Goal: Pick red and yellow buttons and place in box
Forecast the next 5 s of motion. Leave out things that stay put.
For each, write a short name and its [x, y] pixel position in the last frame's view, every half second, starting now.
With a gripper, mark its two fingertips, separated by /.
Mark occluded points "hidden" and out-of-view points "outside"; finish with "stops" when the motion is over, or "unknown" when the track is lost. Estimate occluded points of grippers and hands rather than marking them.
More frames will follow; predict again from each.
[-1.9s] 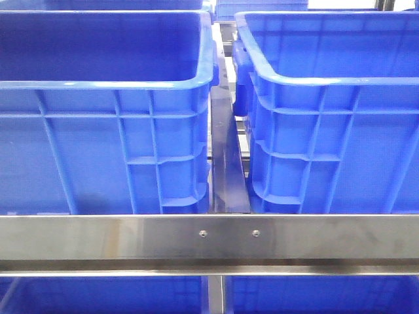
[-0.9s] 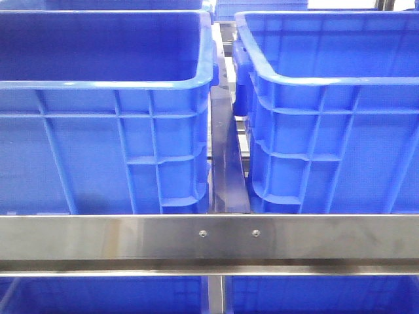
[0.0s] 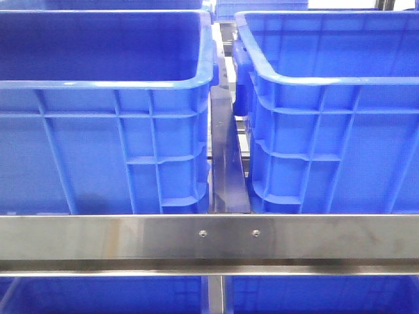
red push button: hidden hidden hidden hidden hidden [32, 61] [98, 18] [205, 2] [235, 1] [239, 1] [239, 1]
left gripper: outside outside [0, 119]/[13, 119] [0, 126]/[14, 126] [0, 128]/[7, 128] [9, 80]/[31, 74] [82, 28]/[99, 17] [193, 9]/[204, 1] [223, 8]/[233, 1] [227, 9]/[237, 1] [227, 9]/[237, 1]

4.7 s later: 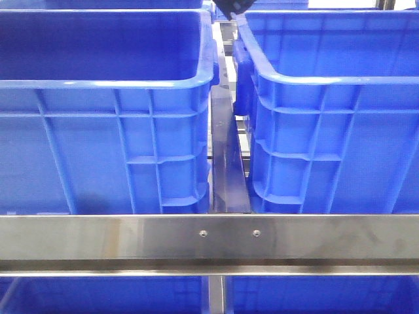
red push button: [239, 1] [239, 1] [239, 1] [249, 1] [259, 1] [271, 6] [296, 31] [320, 55] [335, 77] hidden hidden
left gripper: [227, 9]/[237, 1] [227, 9]/[237, 1] [227, 9]/[237, 1] [221, 9]/[230, 1] [216, 10]/[223, 0] [212, 10]/[217, 0] stops

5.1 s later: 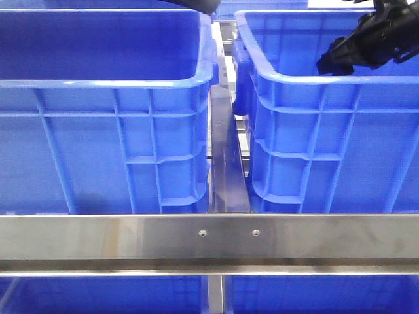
yellow push button: hidden hidden hidden hidden hidden hidden hidden hidden hidden [159, 0] [219, 0]
left gripper: [212, 10]/[218, 0] [212, 10]/[218, 0] [212, 10]/[218, 0] [212, 10]/[218, 0] [149, 5]/[157, 0] [39, 69]/[102, 71] [47, 134]/[108, 134] [64, 144]/[97, 144] [82, 114]/[101, 113] [155, 3]/[165, 0] [211, 3]/[221, 0]

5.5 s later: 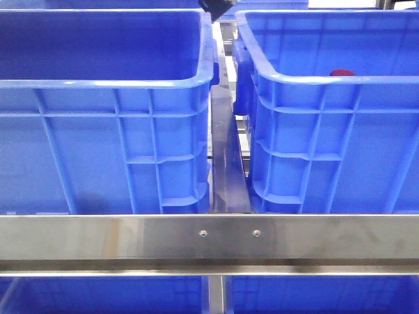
yellow push button: [221, 2] [221, 1] [232, 0] [282, 19] [342, 44] [402, 68] hidden hidden hidden [403, 81] [403, 81]
left gripper: [209, 8]/[221, 1] [210, 6]/[221, 0] [200, 2]/[210, 0] outside outside outside outside outside outside outside outside
right gripper: outside outside outside outside outside [387, 55]/[407, 56] [384, 63]/[406, 64] [380, 71]/[405, 72] [387, 55]/[410, 56] [394, 37]/[416, 38] outside

